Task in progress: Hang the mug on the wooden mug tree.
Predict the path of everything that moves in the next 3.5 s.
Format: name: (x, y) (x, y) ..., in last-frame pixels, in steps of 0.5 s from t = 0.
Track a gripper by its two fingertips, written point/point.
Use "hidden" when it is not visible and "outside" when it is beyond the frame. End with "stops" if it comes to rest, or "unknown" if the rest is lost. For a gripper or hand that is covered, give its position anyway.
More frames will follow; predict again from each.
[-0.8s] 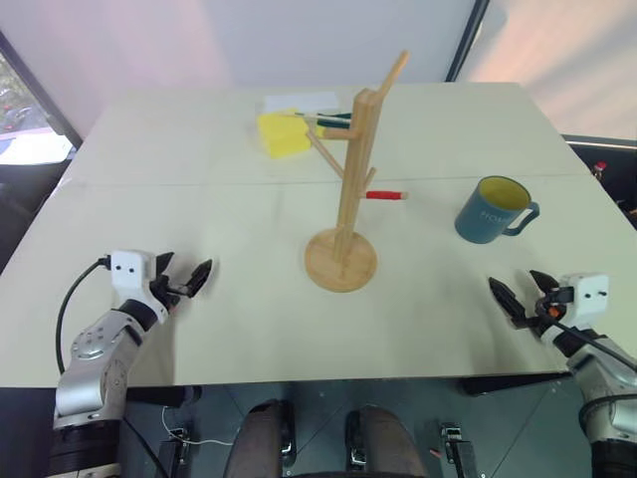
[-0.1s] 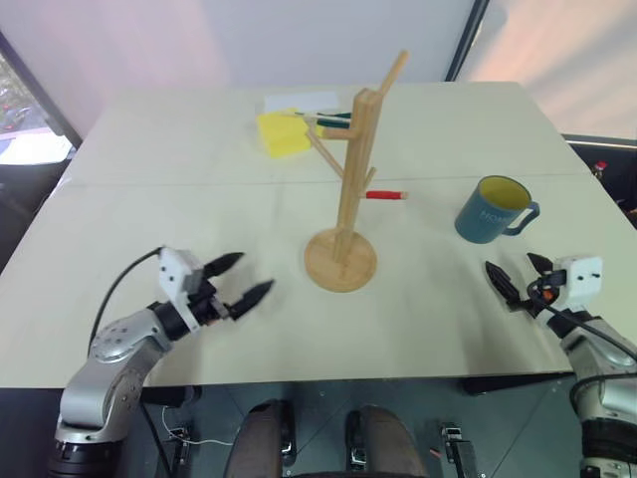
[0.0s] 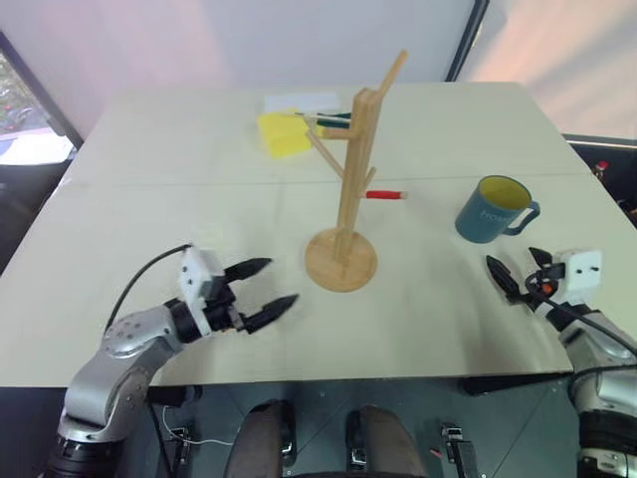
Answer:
teal mug with yellow interior: (495, 209) (495, 209) (493, 208) (491, 207) (463, 233) (425, 240) (397, 234) (375, 235)
left gripper: (273, 260)/(299, 295) (339, 263)/(360, 319) (340, 263)/(361, 319) (340, 264)/(361, 320) (309, 248)/(331, 295) (282, 234)/(306, 276) (280, 231)/(304, 275) (287, 231)/(311, 277)
right gripper: (487, 256)/(529, 248) (501, 238)/(546, 235) (506, 228)/(535, 221) (511, 217)/(525, 207) (481, 221)/(488, 214) (444, 210)/(449, 202) (414, 199)/(418, 190) (389, 199)/(393, 190)

